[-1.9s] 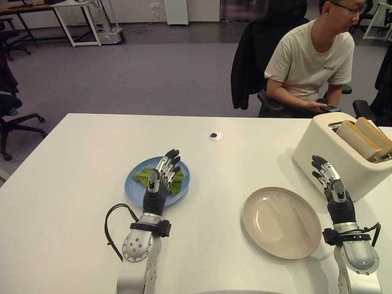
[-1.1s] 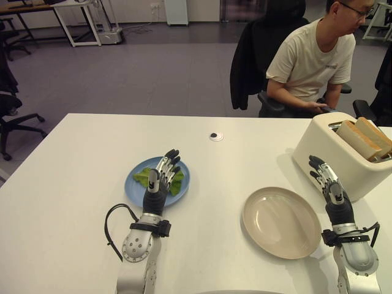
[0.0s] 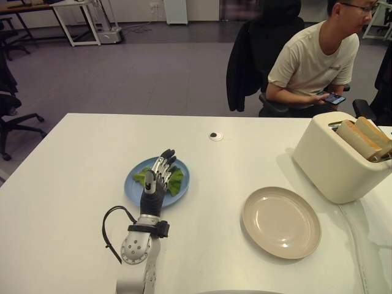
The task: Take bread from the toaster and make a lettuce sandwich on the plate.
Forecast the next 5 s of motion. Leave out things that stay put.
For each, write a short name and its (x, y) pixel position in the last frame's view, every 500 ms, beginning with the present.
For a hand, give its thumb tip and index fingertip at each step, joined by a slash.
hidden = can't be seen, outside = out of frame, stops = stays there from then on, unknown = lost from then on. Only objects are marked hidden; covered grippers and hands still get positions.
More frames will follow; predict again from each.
white bread slice: (370, 140) (371, 140) (343, 163) (314, 185) (286, 208) (281, 217) (276, 225) stops
green lettuce leaf: (161, 179) (161, 179) (161, 179) (161, 179) (161, 179) (160, 177) (158, 175) (166, 175) (182, 172) (216, 180) (257, 206)
left robot hand: (150, 172)/(169, 149) (147, 174)/(165, 152) (146, 171)/(165, 148) (146, 167)/(164, 144) (145, 164)/(163, 140) (153, 176)/(157, 155) (160, 189)/(151, 169) (158, 179)/(157, 163) (167, 172)/(171, 157) (202, 180)/(204, 161) (251, 209)/(250, 179)
right robot hand: outside (384, 154)/(391, 140) (357, 168)/(358, 154) (330, 183)/(325, 167) (303, 197)/(292, 181) (319, 186)/(299, 169) (336, 176)/(305, 157) (335, 177)/(303, 161) (335, 176)/(303, 163) (337, 174)/(304, 162) outside

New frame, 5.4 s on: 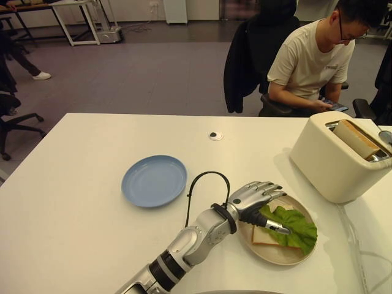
white bread slice: (276, 225) (276, 225) (276, 225) (274, 228) (278, 240) (282, 251) (279, 250) (264, 232) (249, 214) (233, 162) (230, 151)
white bread slice: (354, 144) (350, 140) (347, 96) (283, 224) (284, 229) (285, 235) (284, 234) (270, 217) (256, 200) (239, 151) (235, 140)
green lettuce leaf: (290, 227) (288, 227) (288, 227) (285, 232) (290, 238) (295, 244) (294, 242) (279, 227) (265, 211) (247, 159) (243, 148)
beige plate: (277, 227) (277, 227) (277, 227) (275, 230) (279, 238) (284, 246) (283, 245) (269, 228) (255, 211) (237, 160) (233, 148)
cream toaster: (342, 157) (340, 157) (340, 157) (340, 157) (340, 157) (340, 157) (338, 157) (331, 158) (323, 159) (306, 147) (303, 144)
left robot hand: (290, 232)/(286, 194) (274, 213)/(269, 176) (275, 215)/(274, 156) (281, 265)/(295, 184) (277, 277)/(295, 214) (274, 289)/(295, 243) (282, 274)/(298, 218) (261, 272)/(272, 242) (239, 271)/(245, 266) (236, 199)/(238, 192) (243, 175)/(238, 159)
right robot hand: outside (352, 146)/(361, 130) (375, 97)/(384, 89) (295, 211)/(283, 195) (307, 188)/(287, 173) (319, 165)/(291, 151) (342, 159)/(308, 141) (315, 206)/(296, 191) (287, 252)/(284, 241) (255, 188)/(254, 179) (258, 164)/(252, 149)

